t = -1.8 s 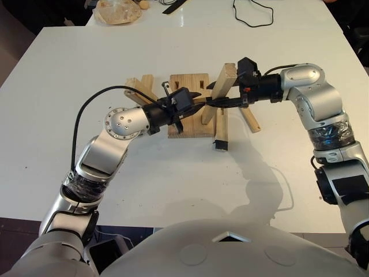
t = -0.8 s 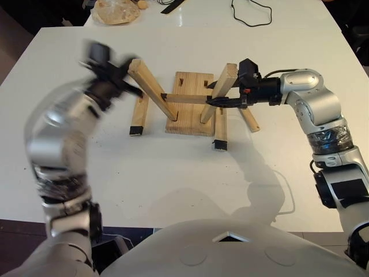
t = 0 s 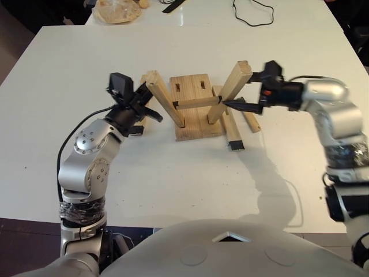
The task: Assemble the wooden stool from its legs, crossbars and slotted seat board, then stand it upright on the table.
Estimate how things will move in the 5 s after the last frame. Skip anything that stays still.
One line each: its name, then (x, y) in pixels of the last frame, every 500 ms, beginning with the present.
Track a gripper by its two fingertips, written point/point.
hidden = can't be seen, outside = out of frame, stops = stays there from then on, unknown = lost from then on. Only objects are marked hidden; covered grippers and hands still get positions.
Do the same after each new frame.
slotted wooden seat board: (194, 106) (192, 106) (194, 104) (196, 104) (196, 102) (195, 100) (195, 100) (190, 105) (184, 110) (198, 129) (206, 128)
wooden stool leg: (165, 100) (165, 101) (170, 98) (171, 96) (172, 95) (174, 94) (174, 93) (155, 93) (137, 92) (160, 80) (163, 83)
wooden stool leg: (229, 93) (227, 93) (229, 88) (231, 89) (231, 86) (232, 83) (231, 84) (213, 98) (195, 112) (164, 128) (175, 131)
short wooden crossbar: (197, 103) (196, 103) (199, 99) (201, 99) (202, 97) (202, 94) (201, 95) (185, 101) (168, 107) (166, 104) (170, 105)
wooden stool leg: (227, 117) (225, 117) (227, 117) (235, 115) (238, 114) (238, 114) (238, 114) (238, 114) (238, 114) (244, 114) (248, 114)
short wooden crossbar: (248, 114) (246, 114) (247, 114) (248, 114) (248, 114) (248, 114) (248, 114) (248, 114) (248, 114) (255, 113) (258, 113)
left gripper: (146, 83)/(152, 87) (149, 87)/(154, 91) (123, 74)/(126, 76) (141, 82)/(145, 83) (156, 47)/(161, 47) (167, 0)/(173, 0) (187, 23)/(189, 25) (177, 86)/(179, 88) (167, 149)/(168, 151) (149, 138)/(150, 140) (175, 144)/(176, 146)
right gripper: (222, 102)/(232, 79) (244, 83)/(257, 77) (264, 63)/(270, 62) (253, 69)/(256, 68) (243, 40)/(247, 39) (236, 0)/(240, 0) (225, 21)/(227, 18) (210, 64)/(211, 62) (194, 108)/(195, 106) (171, 117)/(172, 115) (221, 83)/(223, 80)

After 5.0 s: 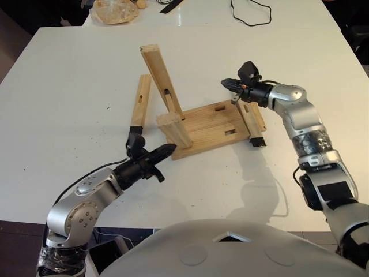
slotted wooden seat board: (206, 128) (203, 124) (200, 119) (197, 116) (195, 116) (193, 117) stops
wooden stool leg: (163, 83) (180, 72) (197, 62) (212, 55) (215, 57) stops
wooden stool leg: (175, 131) (170, 107) (165, 83) (161, 64) (163, 62) stops
short wooden crossbar: (170, 105) (176, 91) (182, 77) (187, 65) stops
wooden stool leg: (248, 114) (251, 114) (254, 113) stops
short wooden crossbar: (258, 113) (261, 113) (265, 112) (268, 112) (269, 112) (269, 113) (270, 115) (273, 117) (270, 114) stops
left gripper: (175, 144)/(176, 146) (173, 133)/(175, 135) (172, 122)/(174, 124) (168, 112)/(170, 114) (152, 105)/(155, 106) (137, 99)/(140, 100) (134, 101)/(137, 101) (134, 102)/(137, 103) (136, 104)/(139, 105) (131, 103)/(134, 103) (111, 60)/(121, 60)
right gripper: (221, 83)/(223, 80) (219, 91)/(221, 89) (218, 99)/(219, 97) (223, 104)/(225, 101) (260, 92)/(266, 89) (283, 92)/(293, 90) (267, 117)/(281, 115) (265, 123)/(279, 120) (269, 121)/(282, 119) (266, 124)/(279, 122) (266, 73)/(277, 73)

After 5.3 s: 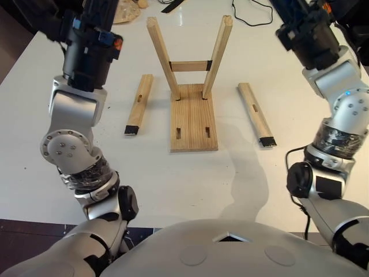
wooden stool leg: (139, 104) (139, 104) (139, 104) (139, 104) (139, 104) (139, 104) (149, 105) (153, 105) (156, 110) (163, 124) (166, 129)
short wooden crossbar: hidden (229, 17) (214, 51) (209, 60) (162, 70) (93, 94) (129, 102) (136, 87) (143, 93) (149, 108) (152, 113)
left gripper: (92, 0)/(114, 0) (176, 0)/(195, 0) (190, 0)/(202, 4) (190, 6)/(202, 8) (149, 33)/(158, 39) (86, 73)/(95, 78) (125, 82)/(132, 87) (134, 67)/(141, 74) (141, 75)/(147, 83) (147, 93)/(151, 102) (151, 98)/(153, 109)
right gripper: (262, 0)/(273, 0) (240, 43)/(246, 30) (240, 83)/(242, 69) (236, 89)/(238, 76) (231, 84)/(235, 72) (239, 75)/(250, 70) (237, 74)/(248, 69) (237, 76)/(247, 71) (238, 76)/(248, 72) (238, 82)/(249, 79) (238, 85)/(248, 82)

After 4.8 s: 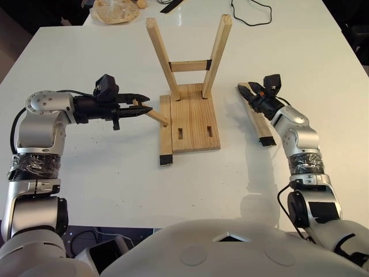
wooden stool leg: (164, 61) (164, 61) (165, 60) (167, 60) stops
short wooden crossbar: (190, 66) (190, 66) (192, 66) (194, 66) stops
wooden stool leg: (166, 129) (166, 129) (167, 125) (167, 127) (167, 128) (167, 130) (167, 126) (167, 121) (167, 118) stops
wooden stool leg: (256, 114) (256, 114) (256, 114) (257, 114) (257, 114) (258, 114) (260, 112) (262, 111) (266, 111) stops
short wooden crossbar: (152, 114) (152, 112) (153, 107) (157, 109) (161, 111) (164, 113) (161, 108) (159, 103) (160, 99) (156, 100) (156, 100)
left gripper: (150, 99)/(153, 109) (152, 98)/(154, 109) (152, 96)/(153, 106) (160, 98)/(160, 108) (167, 100)/(167, 111) (175, 103)/(174, 113) (167, 99)/(167, 112) (158, 96)/(161, 110) (129, 85)/(140, 98) (130, 18)/(148, 11) (130, 36)/(145, 30)
right gripper: (238, 85)/(248, 82) (238, 85)/(248, 83) (234, 90)/(245, 88) (235, 91)/(246, 89) (235, 91)/(246, 91) (236, 92)/(247, 92) (238, 90)/(249, 90) (240, 89)/(251, 89) (243, 90)/(255, 90) stops

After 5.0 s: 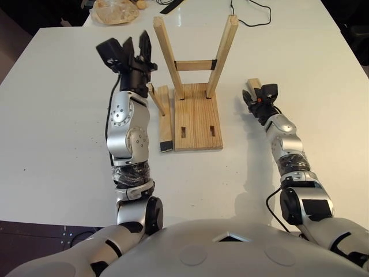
wooden stool leg: (165, 118) (166, 118) (167, 118) (167, 118) (167, 118) (138, 91) (102, 57) (84, 22) (181, 26) (241, 50) (255, 59)
wooden stool leg: (266, 110) (267, 110) (268, 110) (268, 111) (268, 111) (271, 110) (275, 110) (279, 109) stops
short wooden crossbar: (156, 100) (159, 99) (161, 98) (160, 99) (159, 99) (119, 78) (70, 52) (30, 31) (199, 3) (195, 18) (195, 32)
left gripper: (130, 36)/(145, 30) (125, 77)/(142, 70) (125, 111)/(143, 105) (140, 120)/(157, 117) (155, 130)/(170, 129) (136, 107)/(148, 105) (108, 76)/(117, 73) (93, 40)/(99, 36) (155, 49)/(168, 58) (190, 81)/(207, 102) (195, 93)/(210, 115)
right gripper: (243, 89)/(254, 88) (244, 90)/(255, 88) (244, 90)/(256, 89) (244, 91)/(256, 89) (244, 91)/(256, 90) (263, 75)/(274, 75) (286, 55)/(296, 56) (293, 34)/(301, 36) (265, 31)/(262, 25) (266, 39)/(248, 25) (261, 53)/(240, 33)

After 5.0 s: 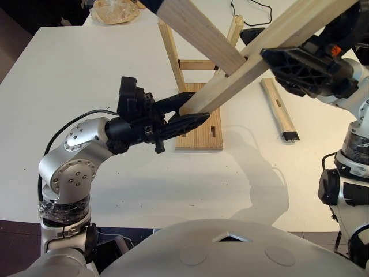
slotted wooden seat board: (198, 116) (198, 116) (198, 116) (198, 116) (198, 116) (199, 116) (199, 111) stops
wooden stool leg: (173, 58) (173, 58) (173, 58) (173, 58) (173, 58) (174, 58) (175, 54) (175, 50) (177, 51) stops
wooden stool leg: (255, 59) (257, 63) (251, 59) (247, 87) (246, 99) (247, 99) (238, 101) (231, 101) (230, 104) stops
short wooden crossbar: (195, 32) (194, 36) (200, 36) (206, 80) (208, 99) (209, 99) (203, 103) (197, 104) (196, 105) stops
left gripper: (195, 93)/(210, 115) (197, 96)/(210, 118) (177, 112)/(189, 128) (138, 91)/(153, 95) (123, 80)/(138, 78) (128, 83)/(144, 81) (137, 86)/(152, 85) (144, 87)/(159, 86) (141, 88)/(156, 86) (129, 102)/(144, 98) (137, 117)/(151, 113)
right gripper: (261, 53)/(240, 33) (250, 55)/(237, 42) (238, 51)/(236, 39) (232, 87)/(233, 73) (231, 104)/(232, 89) (232, 104)/(232, 89) (224, 108)/(224, 93) (216, 111)/(217, 95) (236, 106)/(242, 91) (263, 110)/(277, 102) (276, 117)/(294, 116)

